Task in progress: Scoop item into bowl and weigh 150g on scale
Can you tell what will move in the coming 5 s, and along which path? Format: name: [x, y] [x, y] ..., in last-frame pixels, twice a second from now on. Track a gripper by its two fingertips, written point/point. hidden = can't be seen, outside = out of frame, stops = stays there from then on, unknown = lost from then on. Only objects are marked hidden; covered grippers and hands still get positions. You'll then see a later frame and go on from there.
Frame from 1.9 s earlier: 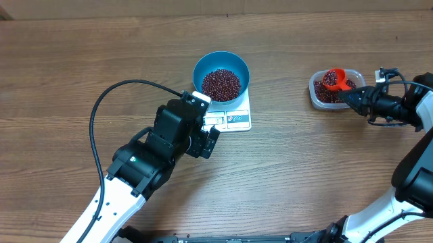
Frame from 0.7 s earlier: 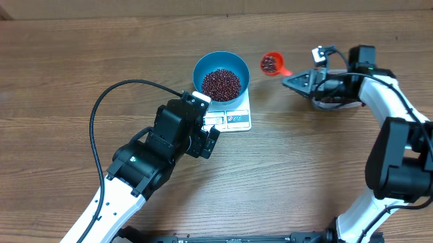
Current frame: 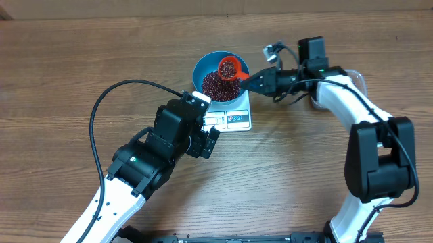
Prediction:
red measuring scoop with blue handle: [234, 72] [233, 68] [231, 64] [232, 63] [230, 62] [231, 61] [255, 54] [315, 54] [351, 74] [343, 91] [338, 94]
robot's right gripper: [240, 85]/[240, 85] [232, 85]/[232, 85] [237, 80]/[237, 80] [243, 78]/[243, 78] [245, 75]/[245, 75] [247, 72]/[247, 72] [262, 70]/[262, 70] [331, 75]/[331, 75] [349, 92]/[349, 92] [342, 106]/[342, 106] [341, 104]/[344, 104]

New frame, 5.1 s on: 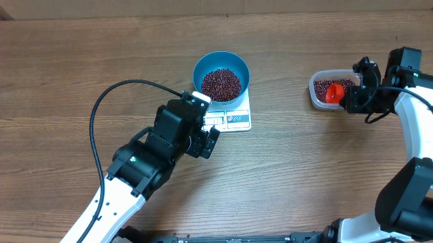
red measuring scoop with blue handle: [338, 95] [340, 89] [341, 88] [338, 91] [336, 90] [340, 92] [351, 87] [358, 83] [358, 83] [344, 86] [340, 87]
robot's right gripper: [341, 103]/[344, 103] [344, 94]/[346, 94] [344, 92]/[347, 93] [346, 92]/[346, 92] [341, 90]/[341, 90] [345, 96]/[345, 96] [359, 83]/[359, 83] [367, 84]/[367, 84] [356, 84]/[356, 84] [352, 84]/[352, 84] [342, 84]/[342, 84]

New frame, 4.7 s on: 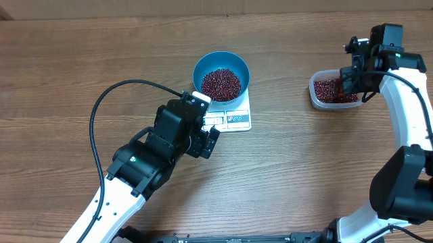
red measuring scoop with blue handle: [344, 86] [337, 87] [333, 88] [330, 89] [327, 89] [327, 90] [329, 90] [330, 89] [336, 88] [333, 87] [330, 84]
robot's right gripper: [347, 84]/[347, 84] [339, 88]/[339, 88] [331, 88]/[331, 88] [328, 91]/[328, 91] [330, 89]/[330, 89] [330, 92]/[330, 92] [337, 92]/[337, 92] [342, 92]/[342, 92] [350, 93]/[350, 93] stops

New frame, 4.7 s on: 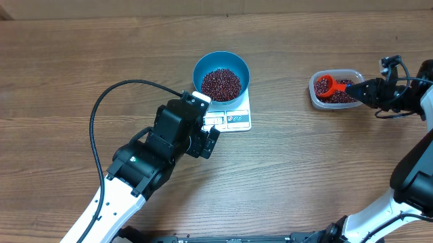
red measuring scoop with blue handle: [332, 86] [328, 82] [325, 77] [310, 73] [263, 75] [238, 70] [233, 67] [232, 65] [230, 63] stops
robot's right gripper: [347, 91]/[347, 91] [357, 93]/[357, 93] [354, 93]/[354, 93] [332, 82]/[332, 82] [285, 81]/[285, 81] [261, 72]/[261, 72] [261, 65]/[261, 65] [259, 65]/[259, 65] [248, 66]/[248, 66] stops

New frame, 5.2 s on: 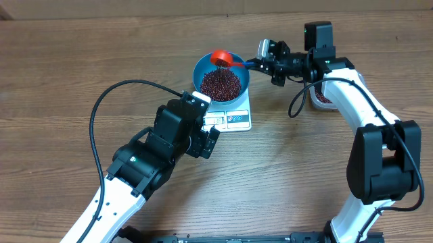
red measuring scoop with blue handle: [227, 60] [243, 55] [259, 51] [275, 46] [338, 70] [350, 76] hidden hidden [334, 91] [335, 90] [338, 88]
robot's right gripper: [248, 63]/[248, 63] [248, 59]/[248, 59] [256, 56]/[256, 56] [290, 54]/[290, 54] [343, 76]/[343, 76] [353, 88]/[353, 88] [349, 88]/[349, 88] [343, 93]/[343, 93] [335, 93]/[335, 93] [343, 94]/[343, 94] [346, 91]/[346, 91]

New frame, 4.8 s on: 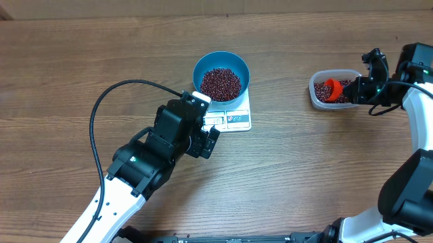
red measuring scoop with blue handle: [337, 90] [338, 86] [339, 81] [335, 71] [326, 62] [290, 59] [267, 56] [256, 56] [246, 52] [244, 59] [236, 64]
robot's right gripper: [345, 92]/[345, 92] [349, 90]/[349, 90] [354, 87]/[354, 87] [360, 77]/[360, 77] [344, 73]/[344, 73] [307, 65]/[307, 65] [289, 62]/[289, 62] [275, 62]/[275, 62] [265, 58]/[265, 58] [261, 64]/[261, 64] [253, 68]/[253, 68]

